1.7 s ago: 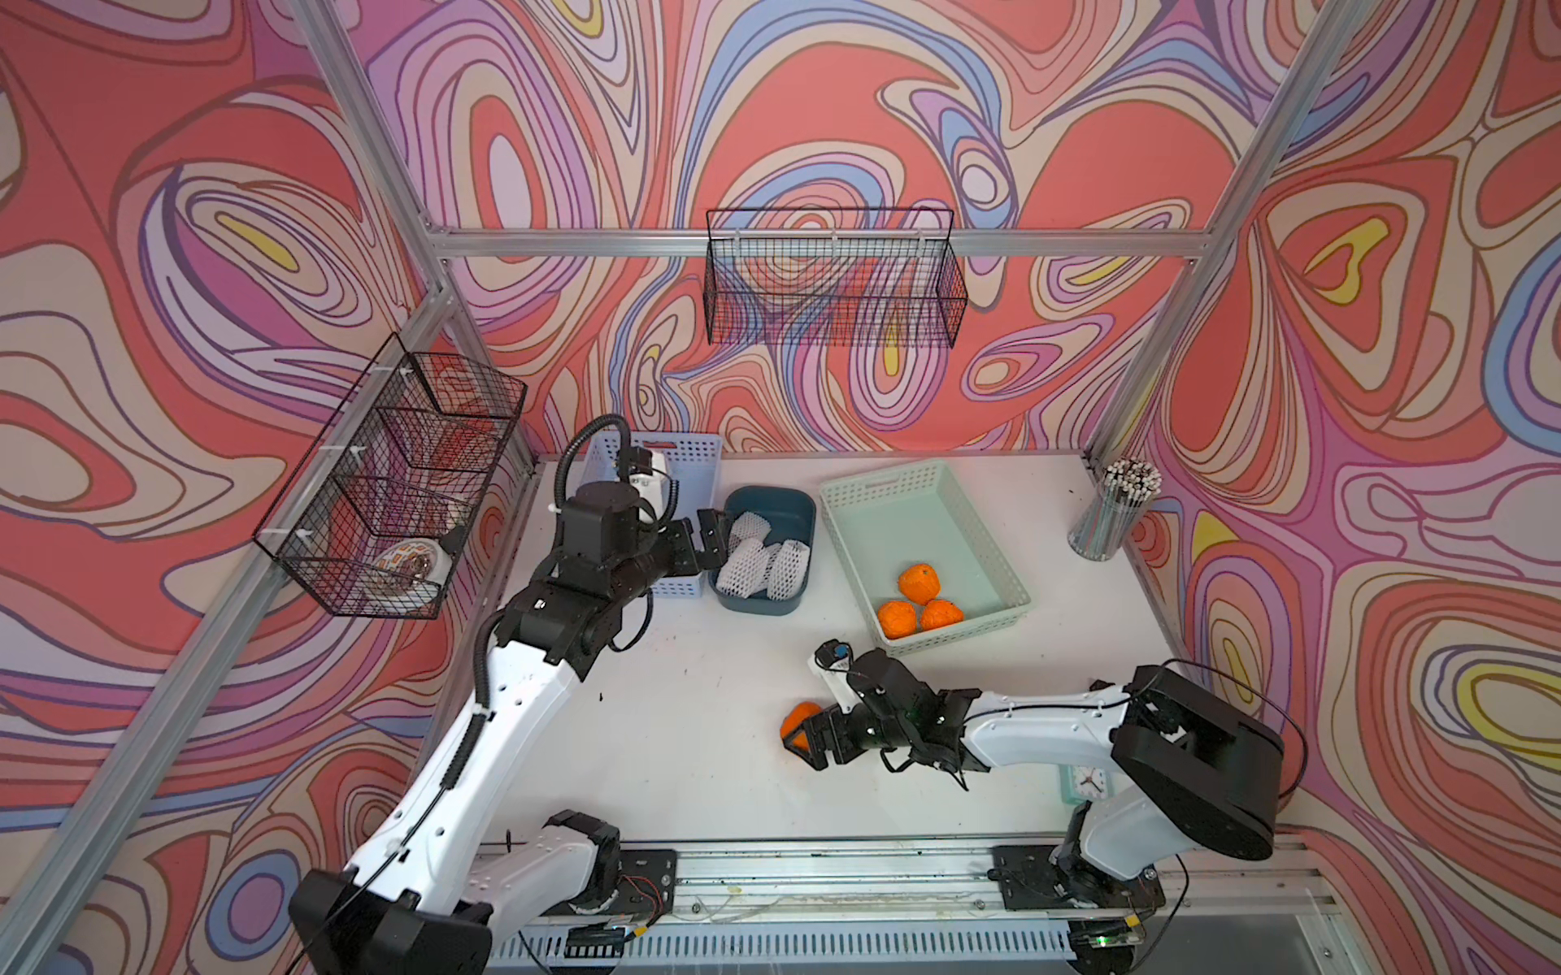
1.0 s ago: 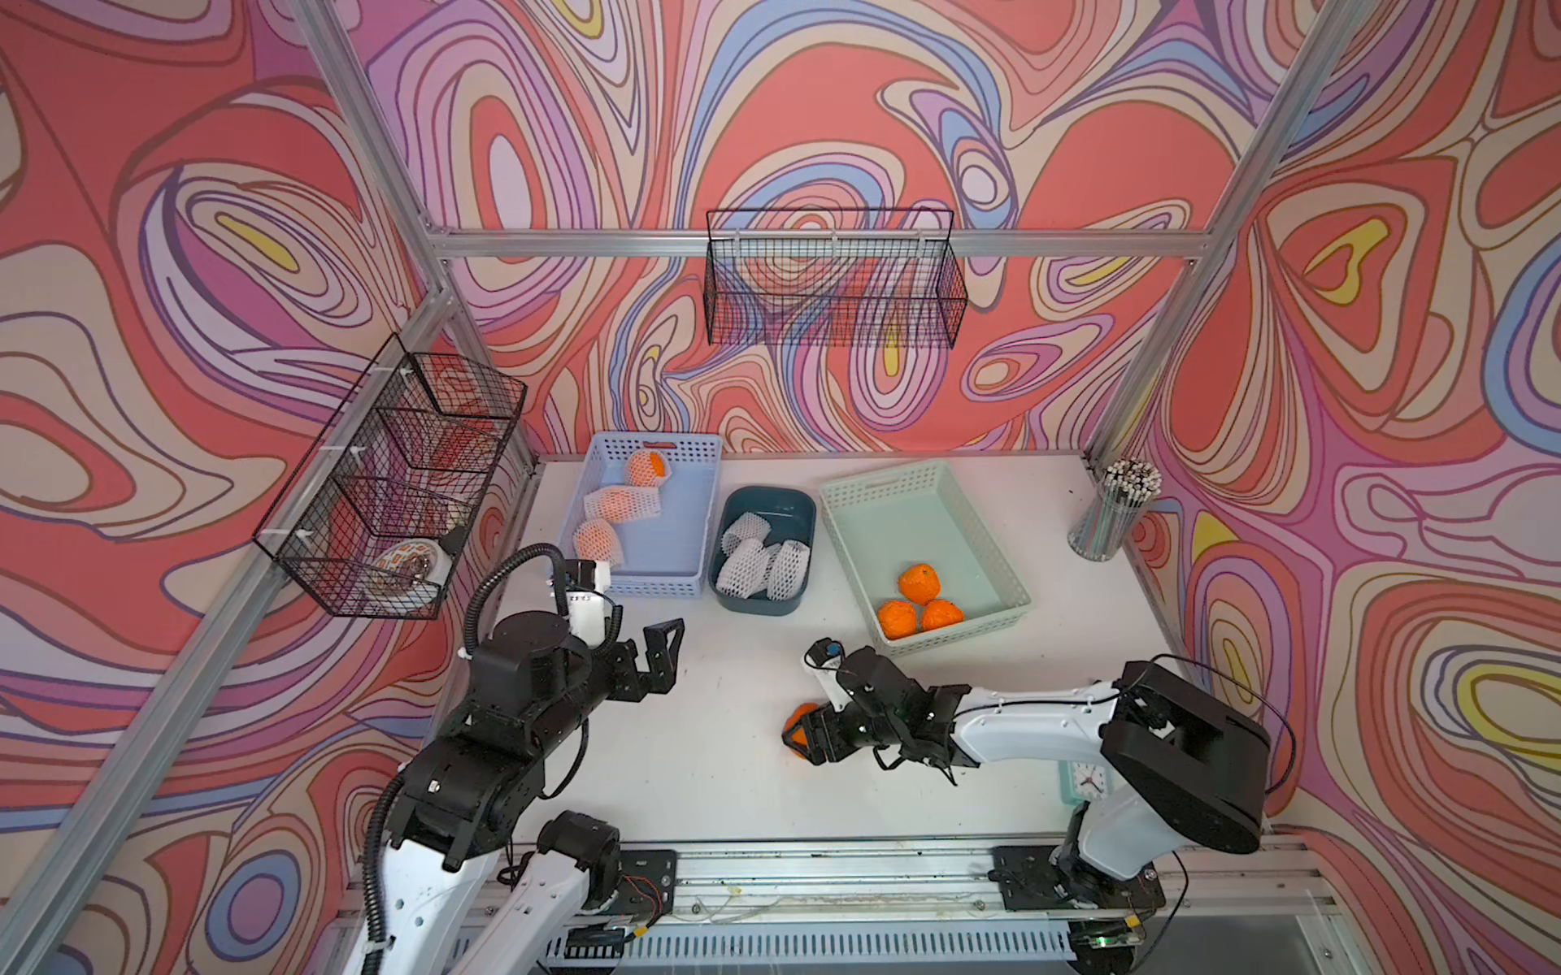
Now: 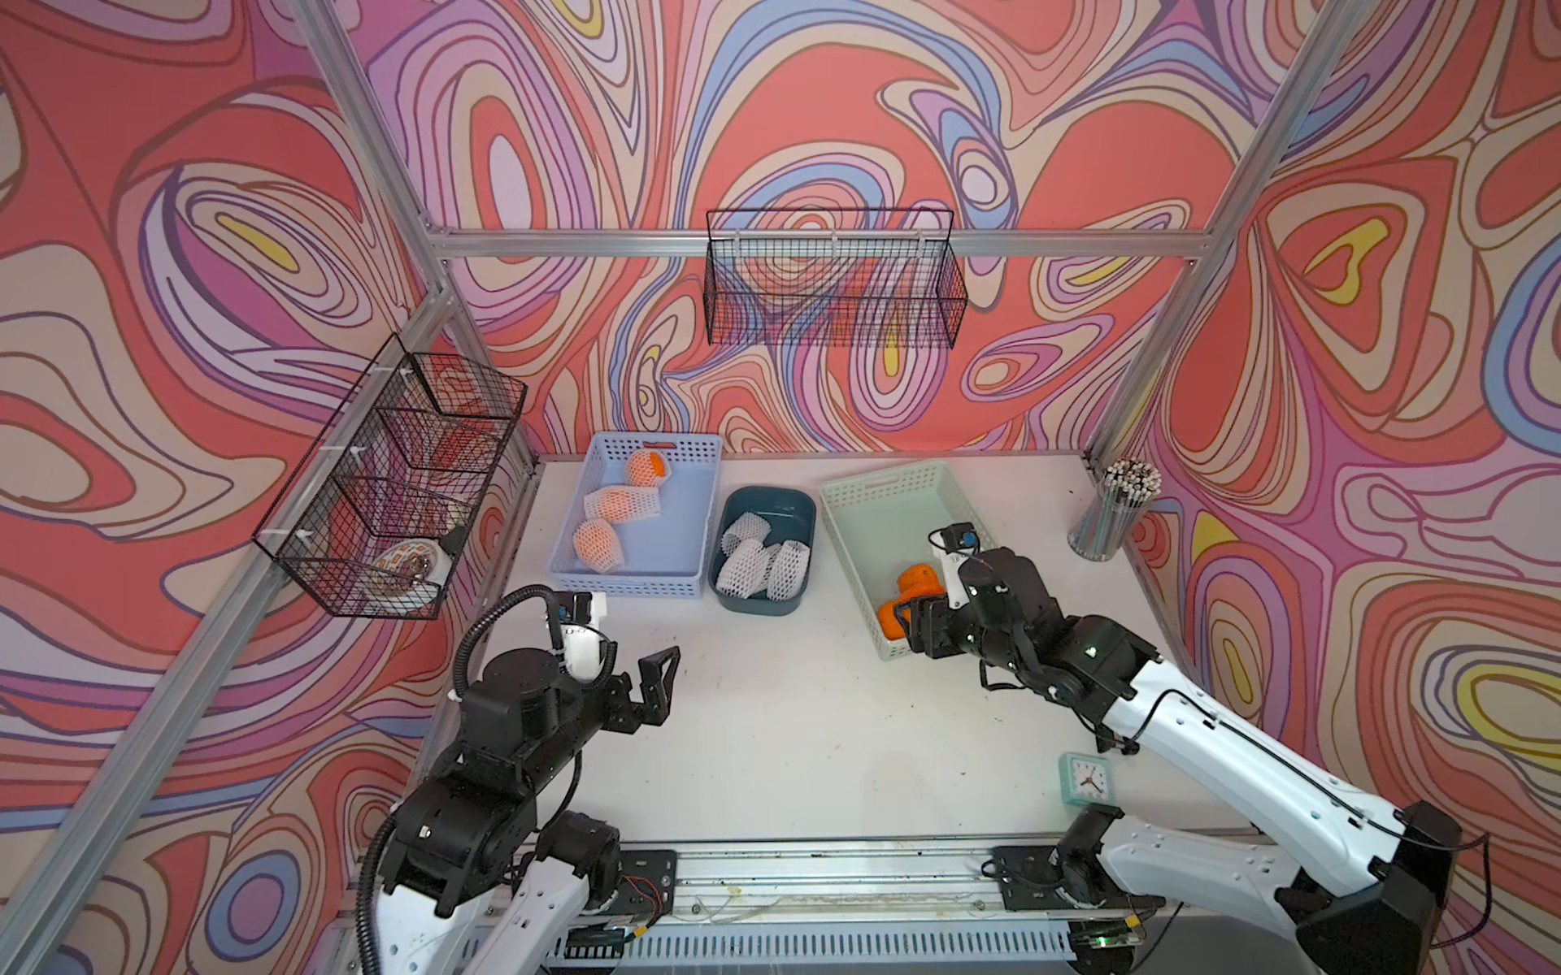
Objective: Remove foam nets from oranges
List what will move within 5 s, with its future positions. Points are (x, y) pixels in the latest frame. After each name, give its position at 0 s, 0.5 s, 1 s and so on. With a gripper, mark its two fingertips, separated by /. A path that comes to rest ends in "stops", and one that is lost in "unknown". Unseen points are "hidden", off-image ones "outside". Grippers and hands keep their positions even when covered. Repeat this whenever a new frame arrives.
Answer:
orange: (922, 607) (939, 602) (957, 597) stops
robot's left gripper: (609, 644)/(677, 650) (610, 647)/(678, 653) (611, 648)/(679, 653) (611, 648)/(679, 654) (612, 648)/(680, 654) (618, 648)/(685, 653) (628, 640)/(694, 636) (623, 589)/(688, 573) (606, 549)/(663, 521) (590, 550)/(643, 522) (586, 553)/(637, 528)
robot's right gripper: (897, 609)/(939, 603) (938, 581)/(979, 581) (946, 581)/(984, 583) (944, 583)/(986, 586) (946, 583)/(994, 588) (949, 571)/(1005, 577) (949, 570)/(1002, 576) (936, 623)/(975, 619) (897, 687)/(931, 673) (839, 732)/(879, 703) (828, 732)/(870, 702)

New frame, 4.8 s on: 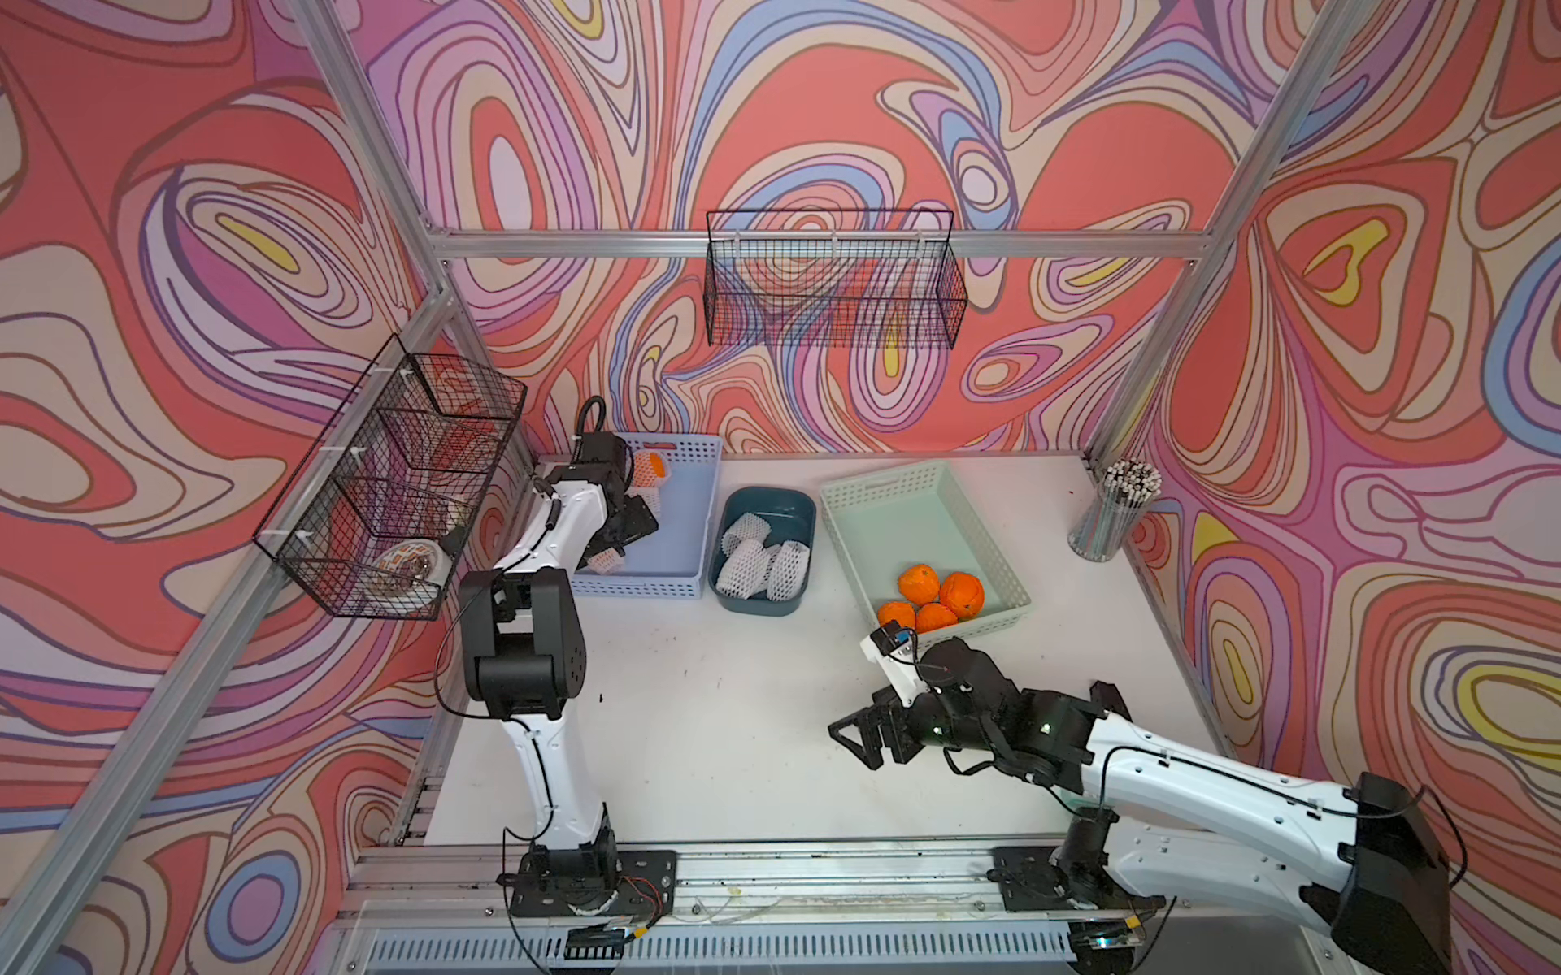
robot's right gripper: (831, 730)/(873, 700) (828, 740)/(869, 710) (825, 751)/(866, 719) (831, 755)/(873, 725) (834, 753)/(877, 724) (835, 753)/(878, 724) stops

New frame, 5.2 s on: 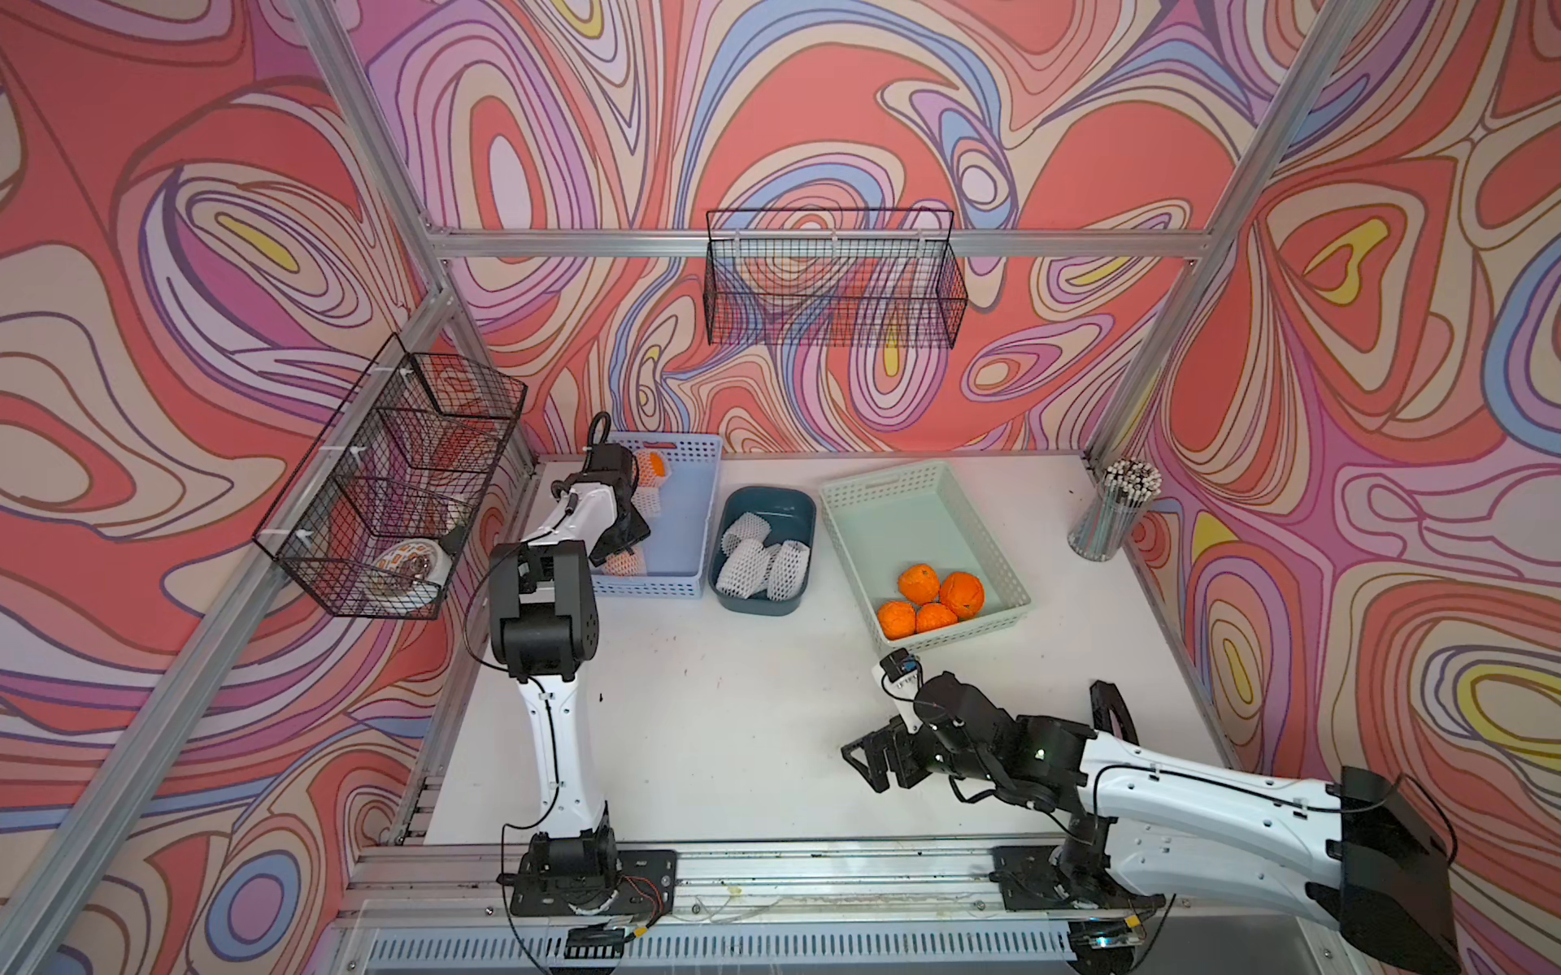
orange: (620, 556) (648, 565) (676, 574) (705, 583) (754, 692) (773, 712) (783, 712) (785, 704) (783, 702) stops
white foam net: (622, 558) (650, 569) (679, 579) (707, 590) (754, 700) (773, 721) (785, 719) (785, 712) stops
robot's left gripper: (601, 555)/(630, 538) (597, 532)/(627, 514) (612, 489)/(645, 473) (691, 552)/(728, 544) (741, 678)/(777, 676) (762, 689)/(800, 687) (755, 687)/(808, 685) (720, 660)/(778, 663) (703, 710)/(756, 713) (714, 726)/(760, 726) (725, 727)/(767, 724)
robot's right gripper: (844, 752)/(891, 726) (852, 747)/(900, 722) (856, 745)/(905, 720) (860, 730)/(910, 705) (859, 733)/(909, 709) (854, 739)/(905, 715) (852, 740)/(903, 715) (821, 749)/(868, 722) (790, 754)/(833, 731) (775, 744)/(816, 726) (783, 733)/(807, 724)

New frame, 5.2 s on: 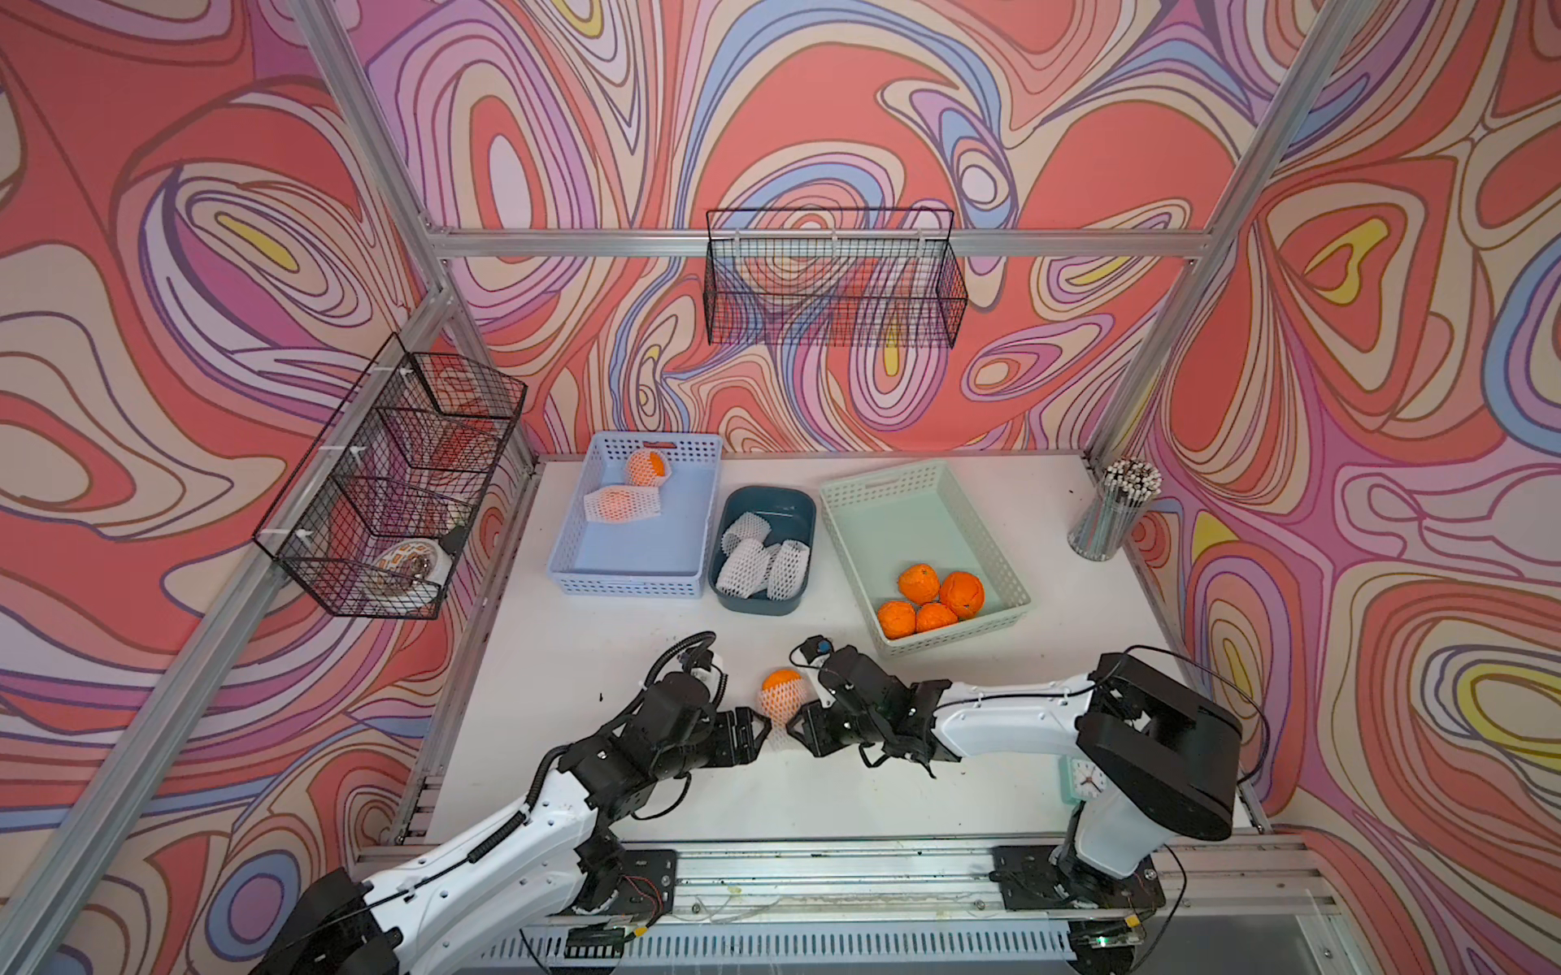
orange: (780, 690) (777, 674) (788, 648) (791, 640) stops
white foam net: (780, 700) (777, 691) (780, 680) (787, 673) (794, 667) (794, 668) (797, 672) (787, 630) (774, 577) (763, 532) (760, 525)
robot's left gripper: (729, 727)/(769, 724) (740, 724)/(775, 719) (744, 722)/(774, 717) (743, 714)/(773, 710) (748, 707)/(784, 704) (773, 695)/(797, 695) (783, 698)/(791, 697) (789, 688)/(790, 688) (761, 624)/(763, 624) (750, 532)/(752, 532) (760, 501)/(761, 501)
robot's right gripper: (788, 729)/(800, 724) (785, 727)/(788, 726) (784, 713)/(786, 713) (792, 709)/(795, 708) (799, 694)/(802, 693) (799, 696)/(802, 695) (799, 700)/(802, 699) (796, 700)/(811, 696) (801, 705)/(838, 691) (813, 717)/(852, 701) (815, 726)/(856, 710)

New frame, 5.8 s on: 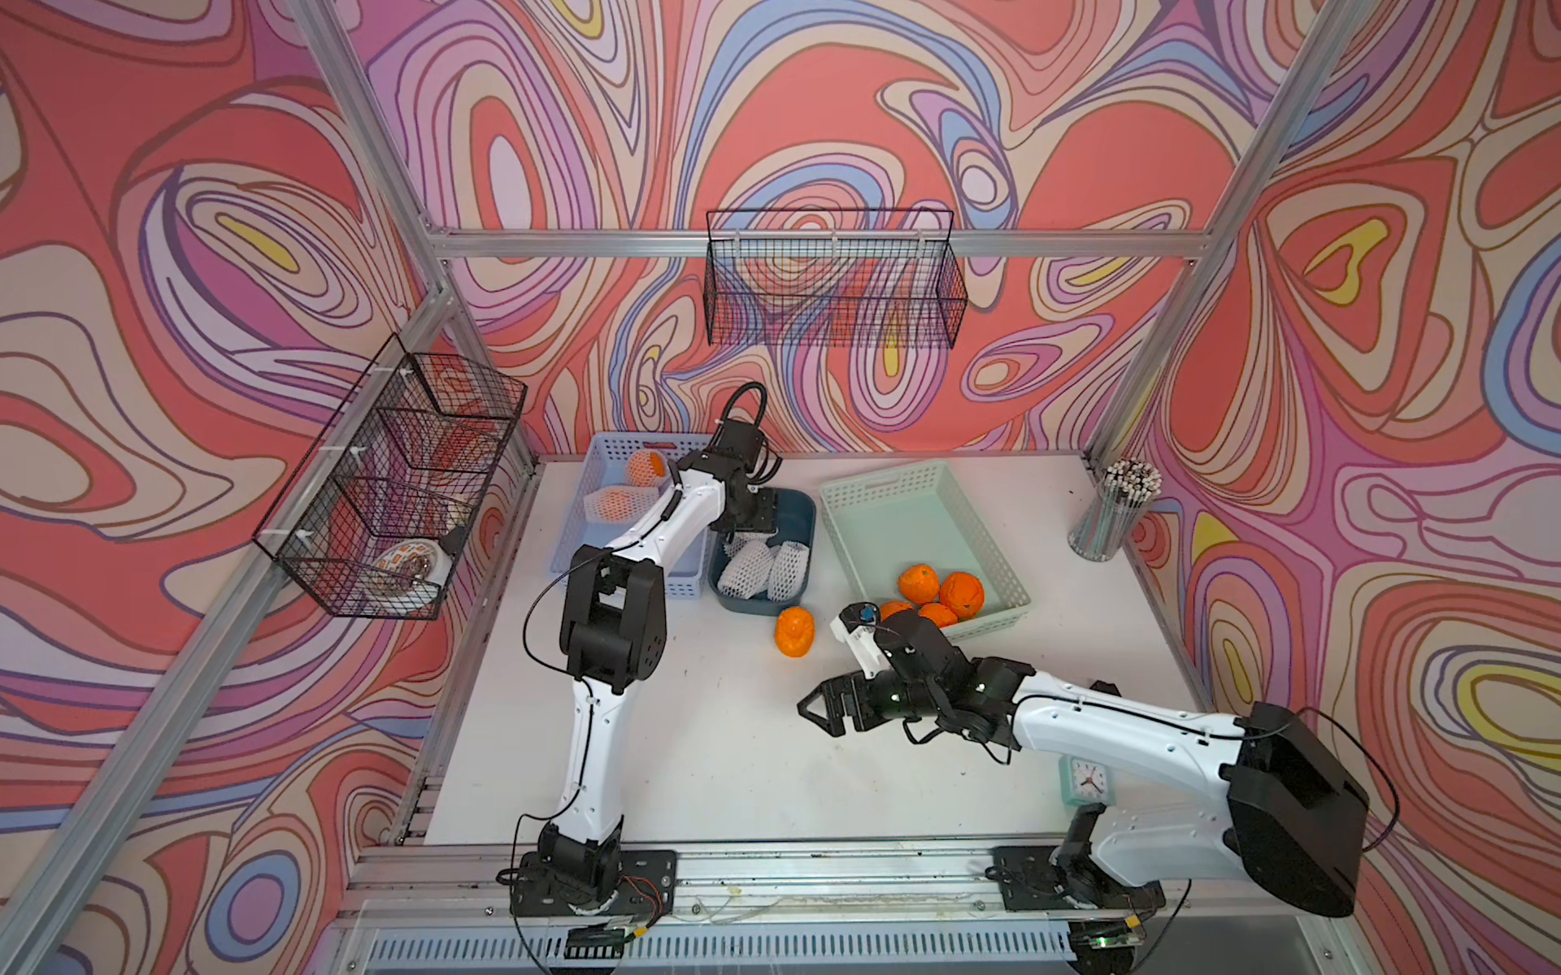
orange: (795, 631) (795, 631) (795, 631) (795, 631) (795, 631) (795, 631) (800, 631) (817, 624) (868, 592) (888, 565) (881, 575)
robot's left gripper: (738, 520)/(773, 522) (730, 507)/(777, 508) (693, 495)/(751, 494) (616, 570)/(687, 573) (582, 632)/(655, 637) (575, 657)/(649, 661) (576, 659)/(649, 663) (617, 654)/(683, 665) (643, 648)/(705, 662) stops
robot's right gripper: (801, 708)/(845, 693) (802, 707)/(848, 692) (803, 697)/(851, 683) (770, 663)/(819, 647) (773, 650)/(820, 634) (777, 638)/(814, 625) (784, 638)/(818, 625) (800, 637)/(835, 625) (849, 604)/(886, 596) (866, 562)/(900, 558) (859, 572)/(891, 569)

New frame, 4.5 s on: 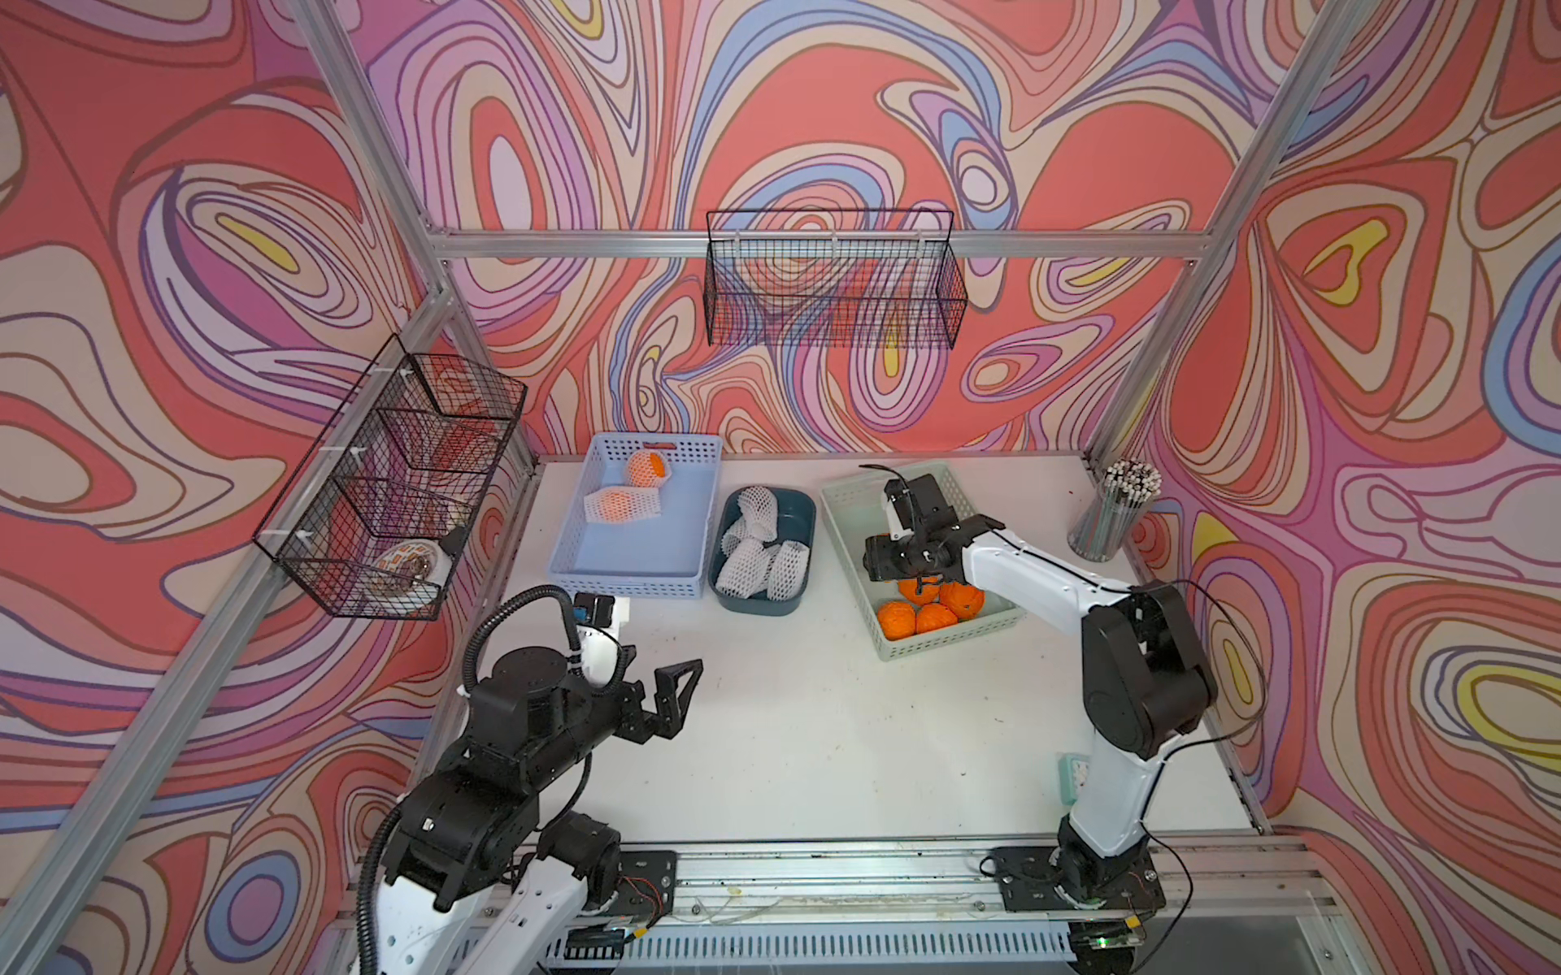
robot's left gripper: (638, 649)/(701, 663) (634, 650)/(698, 662) (635, 649)/(699, 659) (637, 637)/(703, 636) (621, 593)/(685, 573) (618, 547)/(664, 507) (621, 534)/(649, 487) (610, 533)/(636, 487) (607, 519)/(633, 475) stops
robot's right gripper: (866, 562)/(900, 558) (859, 572)/(891, 569) (856, 570)/(897, 567) (859, 557)/(905, 553) (868, 605)/(913, 596) (860, 670)/(901, 653) (867, 684)/(907, 667) (867, 695)/(907, 679) (870, 708)/(909, 692) stops

